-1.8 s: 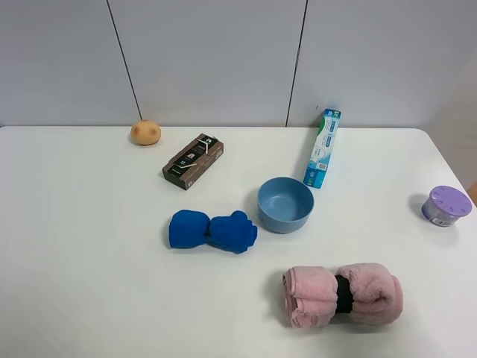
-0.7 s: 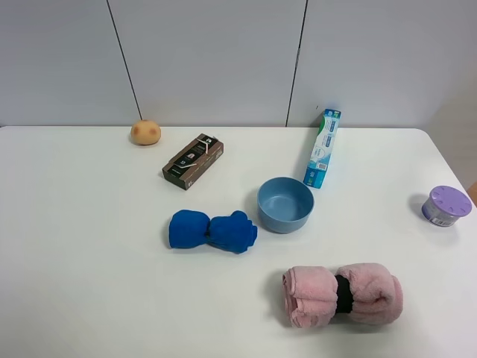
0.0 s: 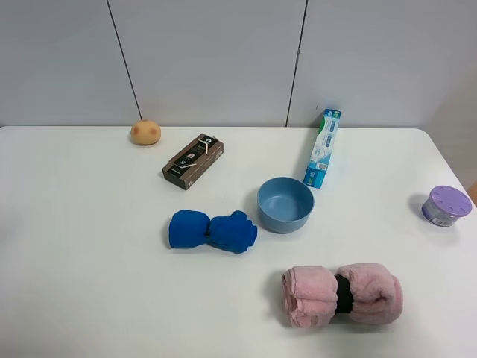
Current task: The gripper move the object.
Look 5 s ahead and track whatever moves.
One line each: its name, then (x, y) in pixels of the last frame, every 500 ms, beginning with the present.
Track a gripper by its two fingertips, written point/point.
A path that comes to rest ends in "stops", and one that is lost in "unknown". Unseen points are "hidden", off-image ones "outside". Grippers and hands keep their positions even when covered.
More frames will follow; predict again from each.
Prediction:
round tan potato with brown spots: (145, 133) (145, 133) (145, 133) (145, 133) (145, 133) (145, 133) (145, 133) (145, 133) (145, 133) (145, 126) (169, 119)
black robot gripper: outside (63, 119)/(49, 104) (107, 128)/(101, 118) (133, 124)/(131, 114) (152, 119)/(149, 110) (165, 130)/(162, 122) (169, 133)/(166, 125) (163, 135)/(160, 127) (164, 136)/(161, 127) (165, 135)/(156, 128) (190, 131)/(179, 122)

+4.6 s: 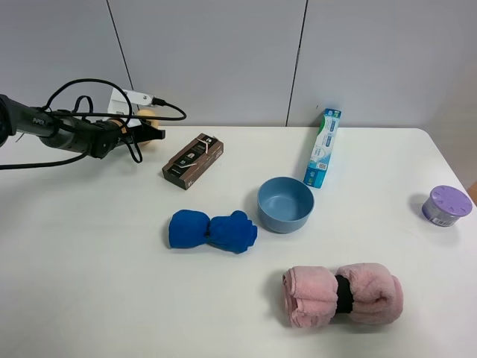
round tan potato with brown spots: (145, 124) (175, 118) (205, 112) (247, 134) (270, 165) (278, 179) (278, 187) (281, 198) (283, 203) stops
black robot gripper: (165, 134)/(155, 128) (196, 130)/(185, 121) (228, 125)/(215, 114) (254, 170)/(253, 138) (278, 196)/(274, 167) (291, 204)/(284, 178) (288, 209)/(284, 183) (287, 207)/(296, 186) (247, 161)/(252, 142) (128, 116)/(123, 88) outside

